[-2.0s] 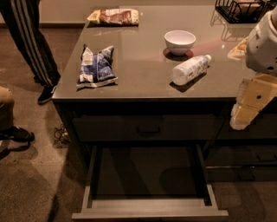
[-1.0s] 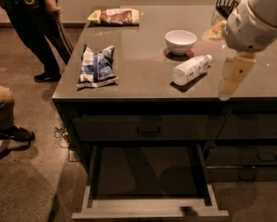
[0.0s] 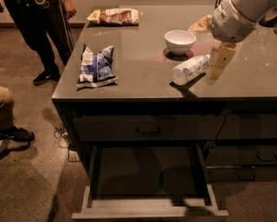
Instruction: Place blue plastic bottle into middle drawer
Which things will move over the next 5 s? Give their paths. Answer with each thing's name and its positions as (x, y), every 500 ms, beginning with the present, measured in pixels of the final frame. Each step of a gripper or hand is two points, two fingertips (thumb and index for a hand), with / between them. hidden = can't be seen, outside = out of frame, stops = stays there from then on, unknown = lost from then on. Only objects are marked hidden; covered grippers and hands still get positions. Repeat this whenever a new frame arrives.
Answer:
clear plastic bottle with blue-white label: (191, 70) (191, 70) (191, 70) (190, 70) (189, 69) (187, 71) (186, 62) (186, 65) (188, 75) (184, 88) (173, 107)
robot gripper with yellow fingers: (189, 30)/(210, 82) (189, 33)/(209, 84) (186, 40)/(208, 86) (181, 47)/(200, 86) (179, 60)/(190, 81) (176, 61)/(186, 81) (177, 50)/(189, 74) (177, 54)/(189, 77) (176, 63)/(189, 85) (171, 76)/(184, 99) (161, 95)/(172, 118)
human hand on the left: (3, 10)/(2, 12) (3, 11)/(2, 14) (6, 13)/(4, 16) (8, 12)/(6, 16) (8, 12)/(6, 15) (7, 11)/(5, 15) (8, 13)/(6, 16) (8, 13)/(6, 16) (10, 13)/(7, 16) stops
human hand on the right: (67, 15)/(70, 19) (60, 12)/(64, 15) (61, 14)/(64, 17) (60, 13)/(63, 16) (58, 14)/(61, 17) (62, 15)/(66, 18) (61, 13)/(65, 16) (61, 13)/(64, 16) (61, 13)/(64, 16) (60, 13)/(64, 16) (48, 11)/(53, 13)

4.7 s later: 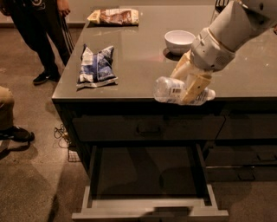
clear plastic bottle with blue-white label: (183, 92) (168, 115) (163, 125) (160, 134) (157, 150) (156, 161) (159, 167) (162, 171) (161, 173) (160, 176) (160, 176)
robot gripper with yellow fingers: (170, 80)/(182, 103) (157, 102)/(167, 125) (152, 112)/(161, 135) (150, 122)/(156, 144) (147, 139)/(150, 158) (148, 150)/(148, 168) (152, 156)/(150, 173) (155, 161)/(152, 176) (155, 163)/(151, 178) (154, 166)/(149, 179) (155, 167)/(150, 179)
human hand on the right: (60, 13)/(64, 16) (42, 10)/(48, 11) outside outside outside outside outside (62, 14)/(66, 18) (65, 13)/(69, 16) (60, 10)/(63, 13) (59, 9)/(63, 12)

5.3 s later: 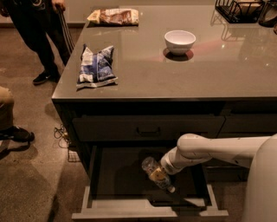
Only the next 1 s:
clear plastic bottle with blue-white label: (158, 174) (150, 175) (146, 177)
robot gripper with yellow fingers: (155, 165)/(151, 179) (161, 158)/(150, 184) (170, 154)/(158, 185)
human hand on the right: (55, 10)/(60, 12) (59, 12)/(64, 15) (60, 14)/(65, 16)

